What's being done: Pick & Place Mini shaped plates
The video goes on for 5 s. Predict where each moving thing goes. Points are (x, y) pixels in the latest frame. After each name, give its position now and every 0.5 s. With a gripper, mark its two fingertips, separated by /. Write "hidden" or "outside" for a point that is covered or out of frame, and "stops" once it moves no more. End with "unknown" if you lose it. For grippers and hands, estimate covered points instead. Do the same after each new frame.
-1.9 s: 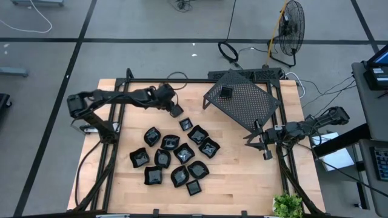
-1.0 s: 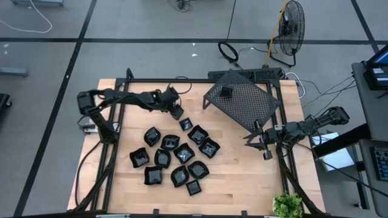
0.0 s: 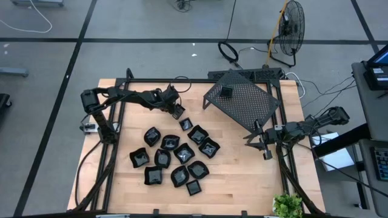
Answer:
small black square plate: (178, 111) (183, 103) (201, 88) (222, 83) (226, 83) (225, 81) stops
robot's left gripper: (175, 107)/(176, 108) (177, 100)/(177, 100) (197, 83)/(197, 83) (220, 80)/(220, 80) (221, 83)/(221, 83) (220, 83)/(222, 84) (220, 83)/(222, 84) (211, 71)/(216, 74) (214, 75)/(219, 77) (215, 74)/(219, 77) (176, 94)/(177, 99)

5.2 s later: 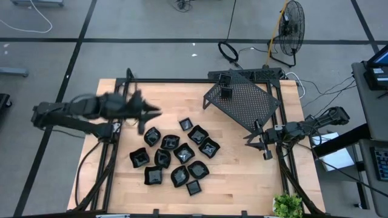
robot's left gripper: (161, 110)/(161, 114) (148, 120)/(148, 121) stops
robot's right gripper: (245, 145)/(243, 140) (245, 145)/(243, 140) (249, 141)/(247, 136) (253, 116)/(254, 111) (231, 70)/(240, 61) (223, 71)/(227, 65) (224, 77)/(227, 72) (224, 81)/(227, 77) (225, 77)/(226, 75) (224, 75)/(226, 73) (225, 79)/(226, 76)

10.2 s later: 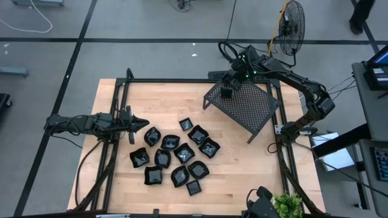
small black square plate: (227, 79) (227, 79) (227, 79) (228, 86) (229, 92) (228, 94) (228, 96) (229, 100) stops
small black square plate: (226, 93) (226, 93) (226, 93) (227, 94) (227, 95) (228, 96) (228, 97) (229, 101) stops
robot's right gripper: (232, 76)/(233, 76) (233, 73)/(233, 73) (231, 75)/(231, 75) (230, 84)/(230, 84) (231, 87)/(231, 87) (230, 88)/(231, 85) (227, 84)/(228, 80) (226, 86)/(227, 82) (224, 89)/(225, 85) (230, 111)/(230, 111) (227, 109)/(227, 108)

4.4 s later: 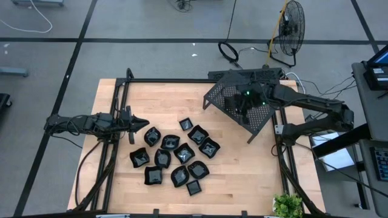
small black square plate: (230, 102) (230, 102) (230, 101) (230, 97) (230, 93) stops
small black square plate: (230, 104) (230, 103) (230, 102) (230, 98) (230, 95) stops
robot's left gripper: (149, 121)/(150, 123) (149, 121)/(150, 123) (149, 121)/(150, 123) (149, 121)/(150, 123) (149, 121)/(150, 123) (149, 121)/(150, 123) (149, 121)/(150, 123) (145, 108)/(145, 109) (147, 103)/(148, 103) (178, 103)/(182, 107) (181, 112)/(186, 117)
robot's right gripper: (228, 110)/(228, 108) (227, 111)/(227, 111) (225, 105)/(225, 105) (221, 95)/(221, 95) (218, 102)/(218, 102) (225, 110)/(225, 109) (234, 120)/(234, 119) (236, 122)/(236, 122) (237, 124)/(237, 124) (242, 115)/(242, 115) (241, 117)/(242, 116)

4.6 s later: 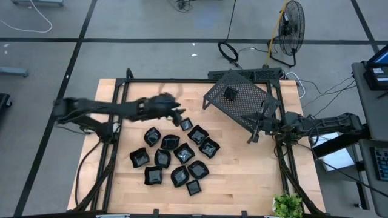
small black square plate: (186, 124) (186, 124) (185, 124) (184, 124) (190, 111) (202, 113) (206, 119) (206, 121) (205, 122) (202, 123) hidden
robot's left gripper: (182, 105)/(186, 110) (182, 114)/(186, 119) (181, 117)/(185, 122) (183, 119)/(183, 119) (185, 102)/(185, 102) (203, 108)/(203, 108) (206, 114)/(206, 114) (206, 117)/(206, 117) (206, 117)/(206, 117) (207, 116)/(209, 120) (202, 117)/(207, 127)
robot's right gripper: (242, 116)/(242, 116) (241, 117)/(241, 116) (241, 117)/(241, 117) (241, 117)/(241, 117) (239, 117)/(240, 116) (228, 124)/(229, 116) (212, 124)/(214, 117) (210, 122)/(211, 116) (210, 119)/(211, 115) (211, 117)/(211, 117) (212, 120)/(212, 118)

